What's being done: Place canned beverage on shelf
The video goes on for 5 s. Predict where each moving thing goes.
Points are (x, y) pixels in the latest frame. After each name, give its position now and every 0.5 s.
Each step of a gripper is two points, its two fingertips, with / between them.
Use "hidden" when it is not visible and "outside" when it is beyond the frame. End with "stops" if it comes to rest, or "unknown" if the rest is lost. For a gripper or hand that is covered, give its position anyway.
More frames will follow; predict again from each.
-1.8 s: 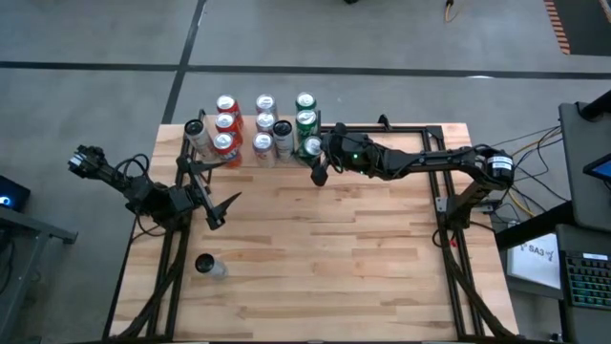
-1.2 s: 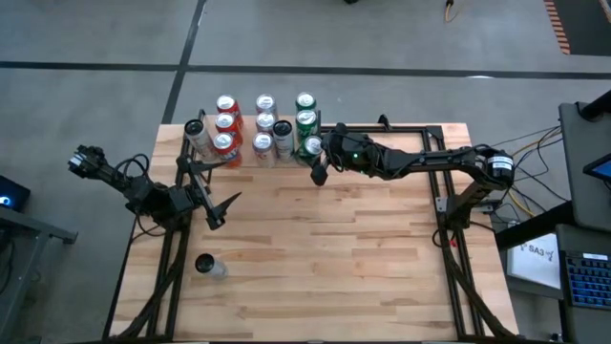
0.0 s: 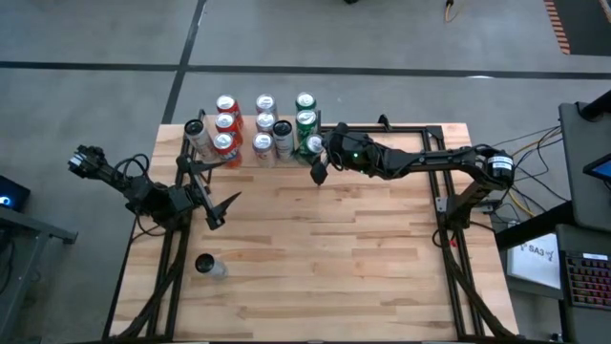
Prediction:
robot's left gripper: (226, 163)/(239, 191) (225, 162)/(238, 190) (225, 162)/(238, 190) (227, 164)/(241, 192) (235, 168)/(249, 196) (233, 166)/(247, 191) (239, 172)/(239, 173) (238, 167)/(240, 169) stops
robot's right gripper: (300, 153)/(310, 136) (300, 153)/(310, 136) (299, 153)/(310, 136) (301, 150)/(312, 133) (305, 145)/(319, 128) (304, 141)/(308, 136) (308, 141)/(308, 141) (307, 143)/(307, 143) (309, 144)/(309, 144) (305, 137)/(305, 137) (301, 147)/(301, 147)

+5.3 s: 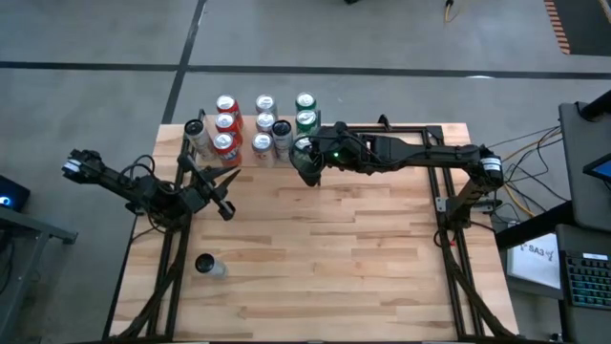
robot's right gripper: (304, 149)/(304, 149) (306, 148)/(306, 148) (303, 145)/(303, 144) (295, 145)/(295, 145) (298, 148)/(298, 148) (300, 151)/(300, 151) (302, 150)/(302, 150) (297, 151)/(297, 151) (303, 162)/(303, 162) (307, 154)/(307, 154) (297, 141)/(297, 141)

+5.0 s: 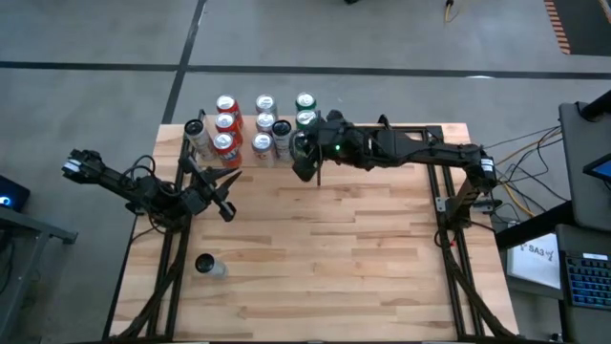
robot's right gripper: (297, 141)/(297, 141) (280, 126)/(280, 126) (276, 127)/(276, 127) (279, 129)/(279, 129) (278, 133)/(278, 133) (278, 124)/(278, 124) (286, 110)/(286, 110) (283, 115)/(283, 115) (284, 122)/(284, 122) stops

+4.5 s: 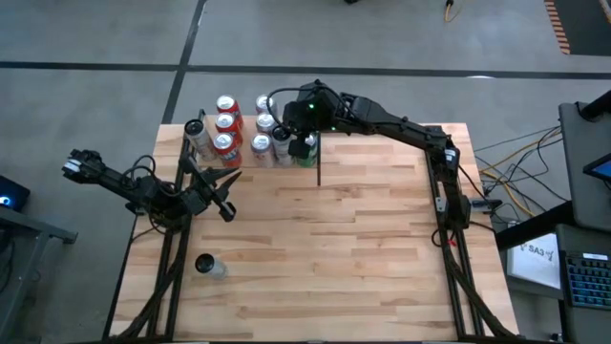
robot's left gripper: (238, 168)/(240, 171) (238, 168)/(240, 171) (239, 169)/(241, 171) (258, 191)/(259, 194) (257, 212)/(257, 215) (219, 248)/(219, 250) (204, 250)/(206, 263) (203, 249)/(207, 272) stops
robot's right gripper: (283, 126)/(283, 126) (283, 126)/(283, 125) (285, 124)/(286, 124) (298, 171)/(298, 171) (312, 195)/(312, 195) (317, 205)/(317, 205) (318, 207)/(318, 207) (318, 208)/(318, 208) (318, 210)/(318, 210) (319, 216)/(319, 216) (319, 216)/(319, 216)

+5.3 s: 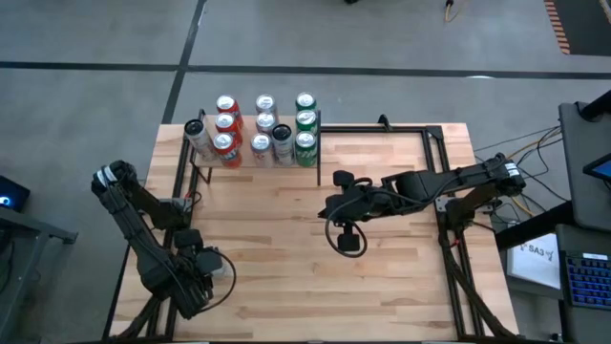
tall silver can with black top: (218, 268) (217, 269) (247, 253) (266, 231) (277, 231) (282, 231) (282, 229) (291, 226) (299, 222) stops
robot's left gripper: (206, 252)/(211, 274) (208, 257)/(211, 275) (235, 240)/(239, 260) (260, 220)/(263, 239) (269, 220)/(272, 240) (276, 220)/(279, 240) (279, 213)/(283, 241) (272, 205)/(275, 234) (275, 212)/(279, 241) (278, 209)/(284, 237) (292, 206)/(300, 234)
robot's right gripper: (319, 216)/(319, 216) (321, 219)/(321, 219) (316, 224)/(316, 224) (302, 239)/(301, 230) (290, 246)/(289, 220) (286, 246)/(285, 220) (286, 239)/(286, 224) (295, 235)/(296, 220) (297, 233)/(297, 217) stops

